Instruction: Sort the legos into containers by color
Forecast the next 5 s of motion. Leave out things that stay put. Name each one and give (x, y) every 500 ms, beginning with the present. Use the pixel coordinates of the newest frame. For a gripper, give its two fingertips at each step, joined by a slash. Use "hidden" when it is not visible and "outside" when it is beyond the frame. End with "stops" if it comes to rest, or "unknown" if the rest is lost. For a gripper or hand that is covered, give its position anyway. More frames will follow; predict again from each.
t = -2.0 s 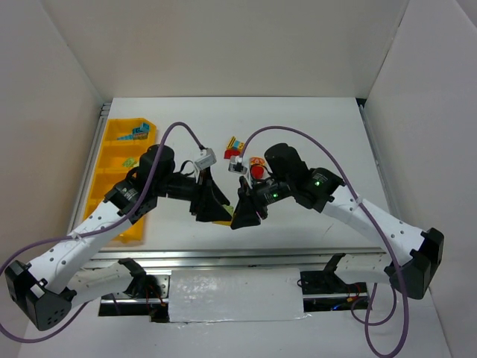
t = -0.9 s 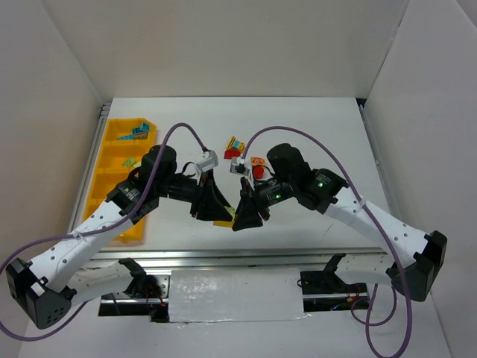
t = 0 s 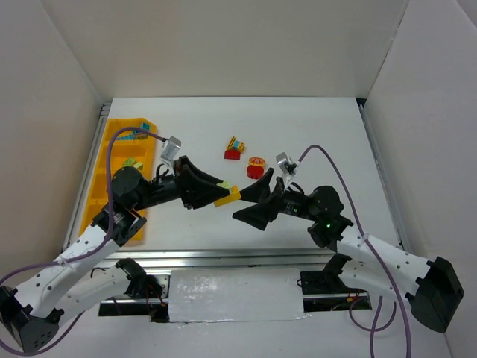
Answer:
small light green lego: (224, 186) (221, 183) (220, 181) (215, 175) (207, 163) (148, 160) hidden (125, 152) (125, 155) (124, 160) (131, 159)
long yellow lego brick: (227, 196) (225, 193) (224, 192) (227, 193) (232, 195) (244, 199) (251, 203) stops
robot's left gripper: (227, 184)/(229, 190) (224, 180)/(225, 186) (223, 179)/(224, 184) (223, 178)/(224, 183) (207, 161)/(212, 164) (132, 146)/(140, 139) (116, 144)/(123, 137) (120, 157)/(127, 149) (120, 157)/(127, 150) (118, 164)/(125, 157) (114, 166)/(128, 148)
robot's right gripper: (233, 212)/(234, 194) (237, 194)/(234, 179) (227, 192)/(225, 183) (223, 190)/(222, 185) (231, 198)/(231, 191) (244, 199)/(246, 193) (248, 206)/(251, 200) stops

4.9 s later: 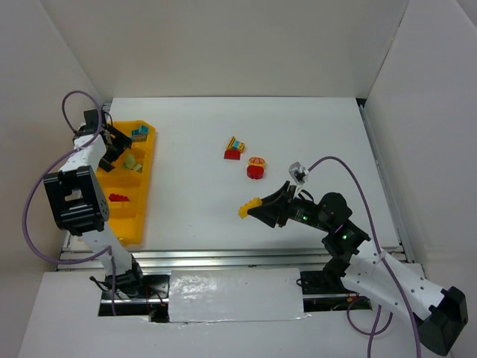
long yellow lego brick: (250, 207) (248, 203) (247, 202) (246, 204) (247, 199) (191, 165) hidden hidden hidden hidden hidden
robot's left gripper: (113, 166)/(127, 148) (120, 140)/(137, 122) (215, 176)/(219, 188) (237, 200)/(236, 216) (244, 205)/(244, 212) (196, 160)/(202, 161) (119, 180)/(126, 172) (106, 192)/(112, 183) (108, 193)/(114, 185) (110, 192)/(116, 183) (105, 193)/(110, 184)
robot's right gripper: (248, 209)/(251, 203) (245, 205)/(249, 200) (246, 199)/(248, 195) (245, 208)/(245, 202) (242, 205)/(243, 199) (249, 192)/(261, 182) (253, 193)/(267, 184) (254, 196)/(267, 187) stops

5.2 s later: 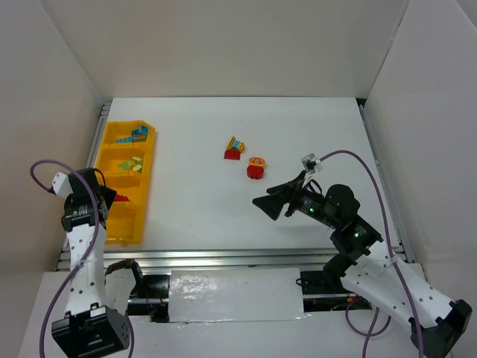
round yellow lego with orange print: (256, 162) (256, 162) (256, 162) (256, 162) (256, 162) hidden hidden hidden (215, 205) (217, 205) (213, 197)
rounded red lego: (256, 172) (256, 172) (256, 172) (256, 172) (256, 172) (256, 172) (256, 172) (255, 176) (239, 198) (231, 209) (235, 210)
robot's left gripper: (103, 202)/(108, 192) (103, 217)/(107, 207) (106, 229)/(110, 219) (105, 235)/(113, 210) (102, 221)/(114, 196) (109, 183)/(129, 167) (137, 181)/(156, 174) (139, 181)/(159, 174) (175, 180)/(190, 176) (205, 196)/(216, 193) (220, 205)/(228, 204)
robot's right gripper: (254, 198)/(267, 189) (253, 198)/(266, 189) (250, 201)/(263, 191) (247, 200)/(260, 192) (240, 188)/(258, 188) (247, 166)/(270, 173) (247, 167)/(269, 171) (250, 172)/(266, 174) (219, 204)/(232, 194) (221, 222)/(231, 207) (223, 214)/(236, 200)

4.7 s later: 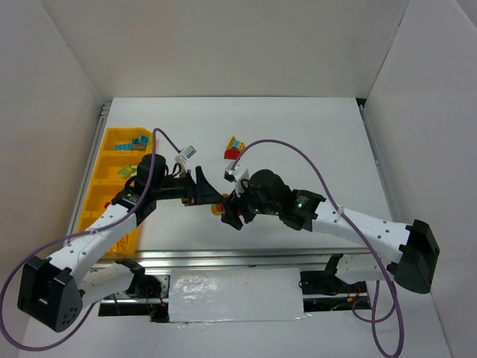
round yellow lego with orange print: (219, 206) (208, 188) (197, 170) hidden hidden hidden hidden hidden (97, 232) hidden hidden
rounded red lego: (234, 210) (235, 211) (237, 213) (236, 215) (232, 219) (230, 222) (234, 209) (241, 194) (260, 186) (261, 194) (244, 208)
robot's left gripper: (215, 201)/(225, 199) (223, 204)/(227, 202) (200, 181)/(205, 179) (126, 193)/(134, 184) (91, 228)/(96, 217) (99, 240)/(103, 226) (102, 224)/(115, 199) (192, 177)/(203, 179) (236, 194)/(241, 215) (238, 185)/(248, 202) (231, 200)/(245, 201)
robot's right gripper: (222, 219)/(233, 204) (225, 212)/(238, 198) (224, 218)/(236, 203) (225, 220)/(236, 205) (224, 226)/(234, 210) (223, 228)/(232, 212) (222, 226)/(233, 212) (232, 193)/(248, 187) (250, 180)/(268, 182) (252, 192)/(270, 186) (235, 216)/(245, 199)

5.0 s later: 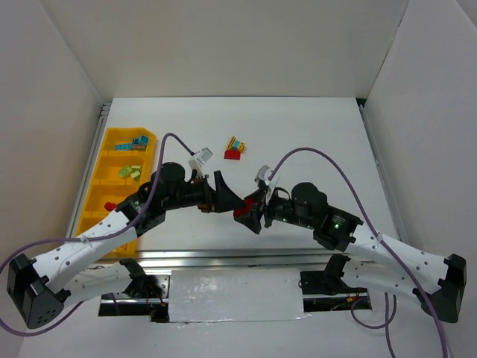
rounded red lego: (244, 208) (236, 207) (235, 203) (175, 196) (121, 190) (120, 191) (118, 193) (116, 198) (120, 200) stops
robot's left gripper: (231, 202)/(245, 203) (237, 205)/(248, 204) (237, 204)/(243, 204) (145, 172)/(153, 165) (112, 191)/(118, 182) (109, 194)/(116, 185) (108, 195)/(114, 186) (107, 201)/(113, 192) (103, 207)/(116, 185) (115, 183)/(132, 164) (131, 182)/(152, 174)
robot's right gripper: (234, 217)/(244, 199) (226, 216)/(235, 196) (220, 215)/(233, 188) (241, 211)/(257, 188) (246, 210)/(265, 192) (247, 211)/(266, 193) (246, 212)/(265, 194) (244, 216)/(261, 197) (239, 221)/(255, 201) (213, 168)/(239, 167) (225, 161)/(247, 161)

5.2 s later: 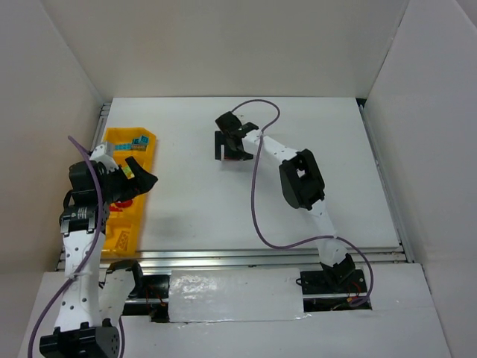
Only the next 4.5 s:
rectangular red lego brick: (233, 154) (232, 154) (229, 155) (231, 163) hidden (225, 160) (229, 162) (230, 181) (199, 205) (193, 198)
robot's left gripper: (134, 185)/(155, 177) (141, 185)/(161, 179) (144, 184)/(164, 179) (145, 185)/(165, 180) (147, 187)/(166, 182) (150, 187)/(169, 183) (153, 187)/(172, 184) (157, 188)/(174, 183) (170, 195)/(179, 183) (174, 195)/(182, 185)
robot's right gripper: (222, 160)/(244, 159) (220, 157)/(240, 157) (226, 154)/(236, 155) (224, 172)/(236, 171) (223, 184)/(239, 177) (223, 172)/(237, 161) (223, 168)/(233, 158) (230, 190)/(236, 185) (202, 213)/(205, 205) (191, 202)/(194, 193)

